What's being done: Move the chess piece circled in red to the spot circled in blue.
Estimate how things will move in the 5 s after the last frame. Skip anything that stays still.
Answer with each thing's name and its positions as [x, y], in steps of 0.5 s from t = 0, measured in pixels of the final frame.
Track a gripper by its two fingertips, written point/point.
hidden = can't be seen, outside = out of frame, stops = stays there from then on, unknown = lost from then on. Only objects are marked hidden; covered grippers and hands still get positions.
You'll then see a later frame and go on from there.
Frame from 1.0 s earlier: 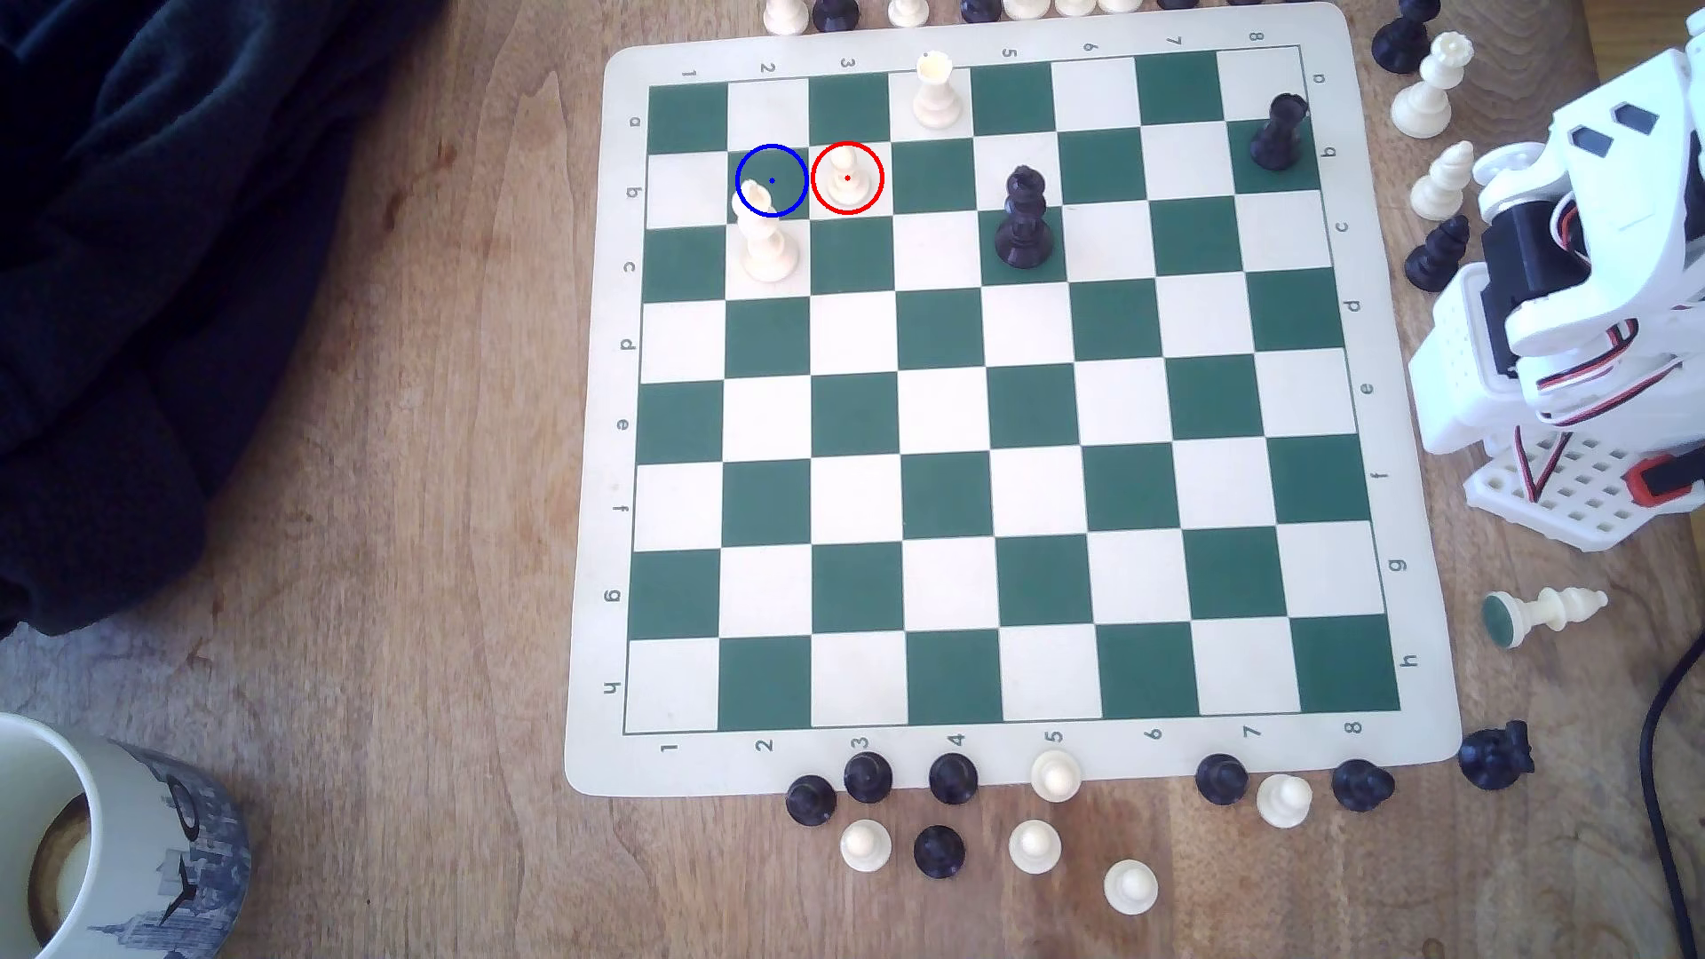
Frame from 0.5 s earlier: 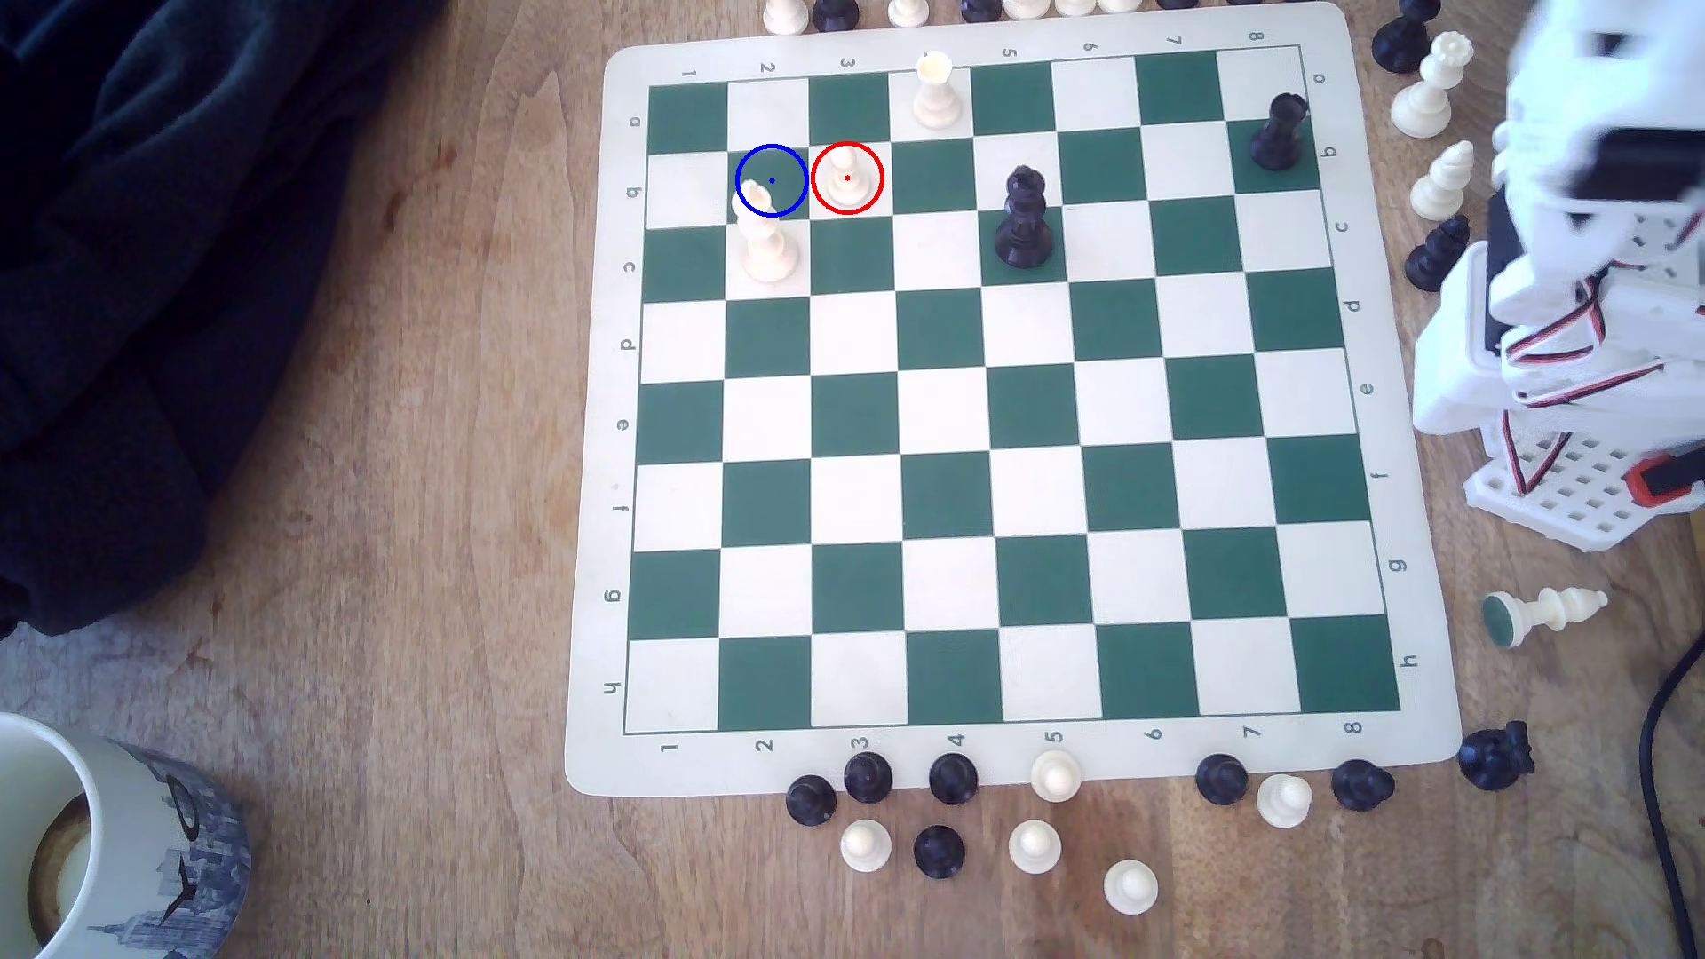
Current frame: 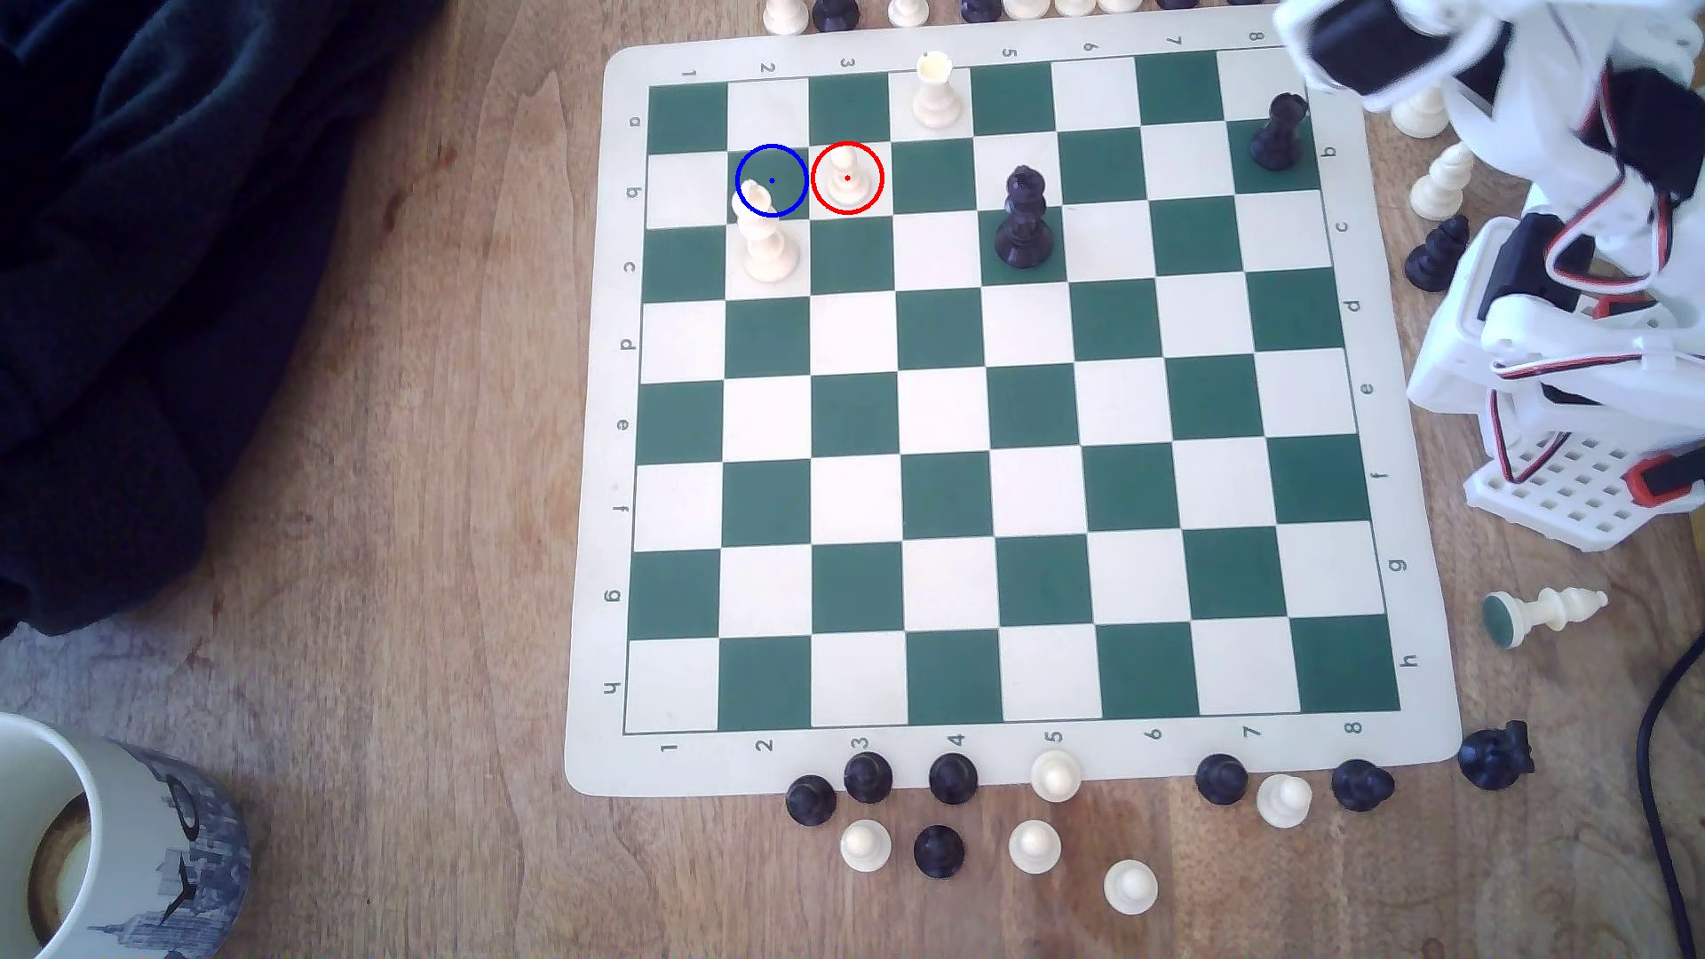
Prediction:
gripper: outside [972, 5]/[972, 5] [861, 20]/[866, 14] [832, 113]/[850, 93] [834, 153]/[855, 131] [833, 161]/[854, 139] [838, 176]/[862, 151] [841, 196]/[863, 173] [836, 195]/[853, 177] [834, 200]/[844, 189] [847, 189]/[857, 177]

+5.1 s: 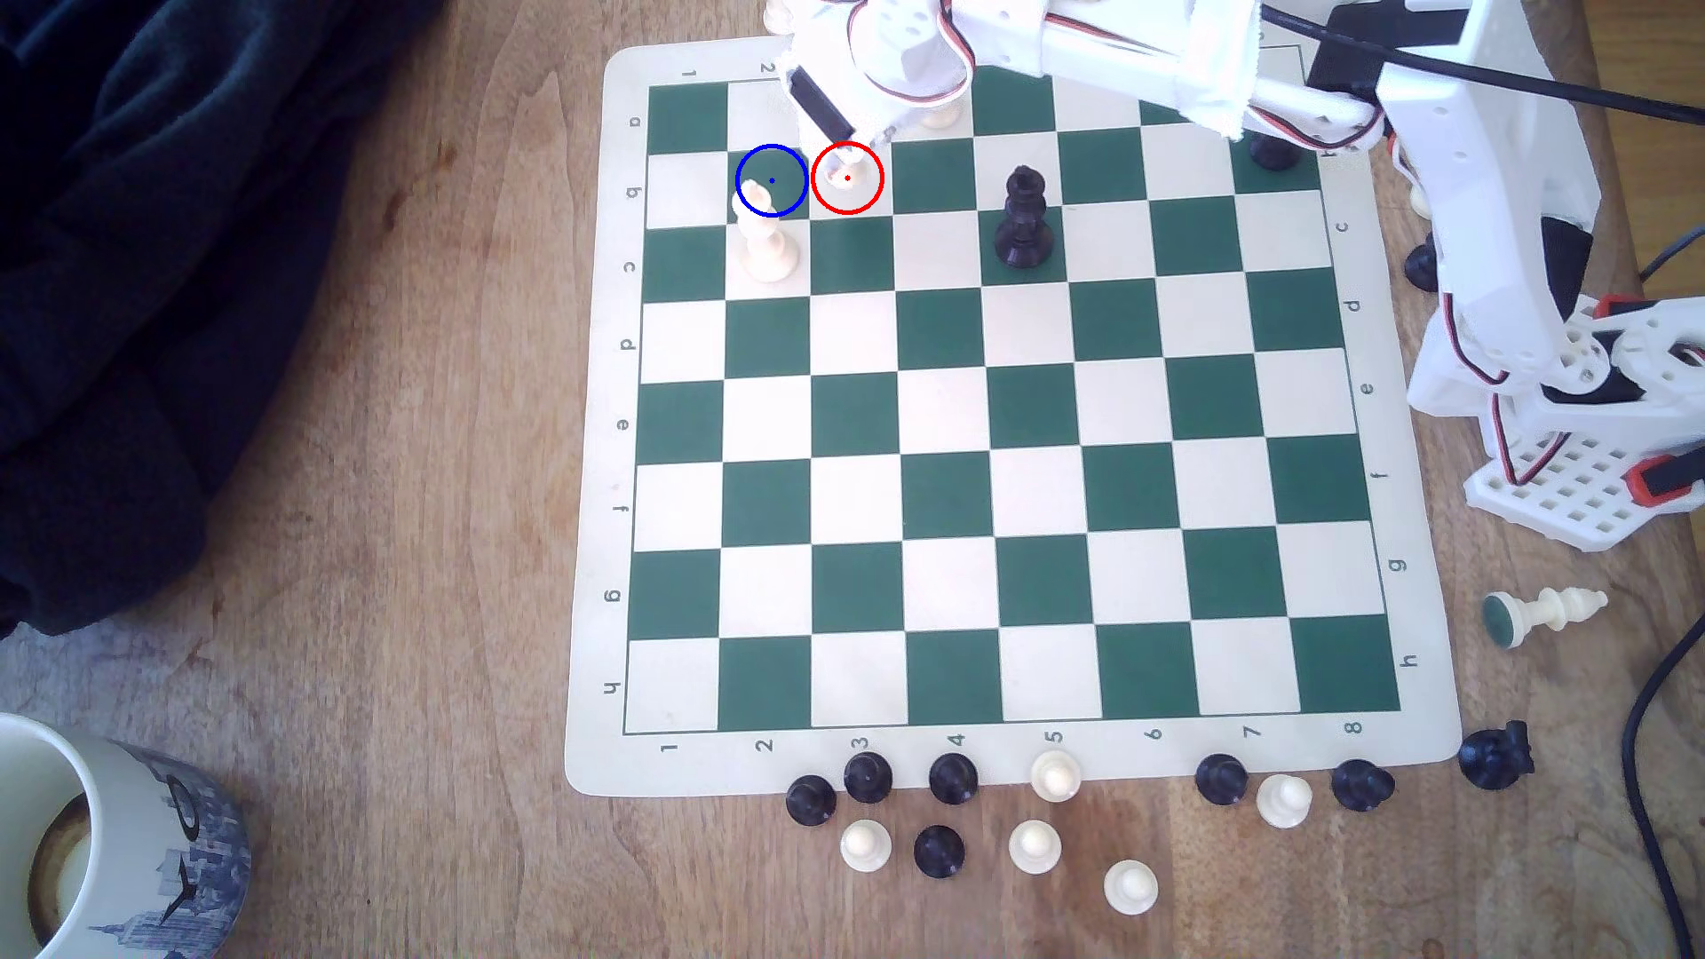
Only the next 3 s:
white pawn: [844, 157] [797, 136] [777, 159] [772, 176] stops
gripper: [835, 182]/[844, 170] [763, 144]/[773, 133] [756, 186]/[765, 174] [758, 199]/[767, 188] [763, 205]/[772, 194] [766, 200]/[785, 177] [750, 171]/[774, 146]

